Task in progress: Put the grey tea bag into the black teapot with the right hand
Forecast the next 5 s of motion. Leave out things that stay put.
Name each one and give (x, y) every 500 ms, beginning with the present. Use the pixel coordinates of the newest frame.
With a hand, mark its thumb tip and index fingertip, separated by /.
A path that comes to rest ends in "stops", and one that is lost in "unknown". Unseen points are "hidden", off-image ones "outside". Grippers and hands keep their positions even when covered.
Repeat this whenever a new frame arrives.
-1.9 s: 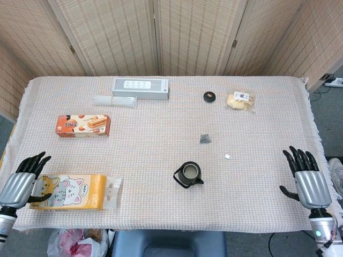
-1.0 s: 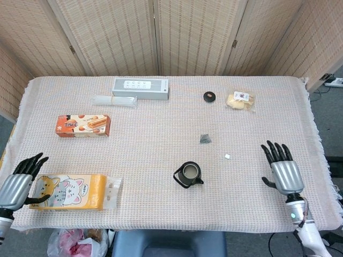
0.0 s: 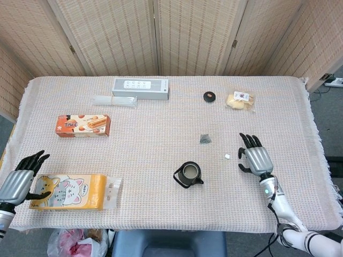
grey tea bag: (205, 139) (205, 139) (205, 139) (205, 139) (205, 139) (205, 139) (205, 139) (205, 139) (216, 157) (197, 144) (200, 165)
left robot hand: (51, 192)/(50, 155) (48, 192)/(46, 154) (48, 192)/(46, 154) (47, 192)/(45, 154) (47, 192)/(44, 154) (46, 192)/(44, 154) (47, 192)/(45, 154) (48, 192)/(46, 155) (49, 193)/(48, 155) (48, 194)/(47, 155) (44, 193)/(41, 154)
right robot hand: (239, 164)/(240, 157) (232, 160)/(232, 154) (230, 159)/(230, 154) (227, 159)/(226, 154) (226, 160)/(225, 155) (227, 158)/(226, 155) (228, 156)/(228, 153) (227, 151)/(226, 148) (219, 140)/(218, 138) (209, 136)/(208, 133) (198, 139)/(197, 136)

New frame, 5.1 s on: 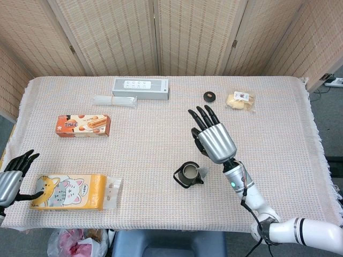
grey tea bag: (203, 172) (186, 158) (183, 161) (180, 162) (191, 172) stops
right robot hand: (196, 140)/(195, 137) (189, 145)/(187, 142) (184, 151)/(183, 147) (186, 160)/(184, 155) (190, 164)/(187, 160) (198, 165)/(194, 158) (209, 168)/(194, 147) (210, 172)/(196, 154) (207, 180)/(194, 165) (204, 183)/(191, 172) (202, 184)/(189, 172)

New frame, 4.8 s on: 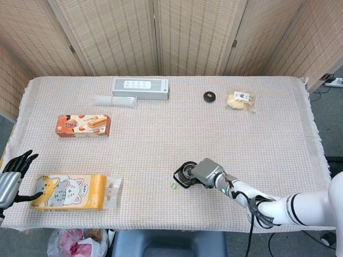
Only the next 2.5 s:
left robot hand: (43, 193)/(39, 154) (42, 193)/(37, 154) (41, 193)/(36, 155) (43, 193)/(39, 155) (46, 194)/(42, 155) (49, 196)/(48, 157)
right robot hand: (203, 184)/(189, 172) (201, 184)/(188, 172) (201, 184)/(189, 171) (211, 174)/(197, 158) (256, 170)/(247, 143) (277, 179)/(273, 152)

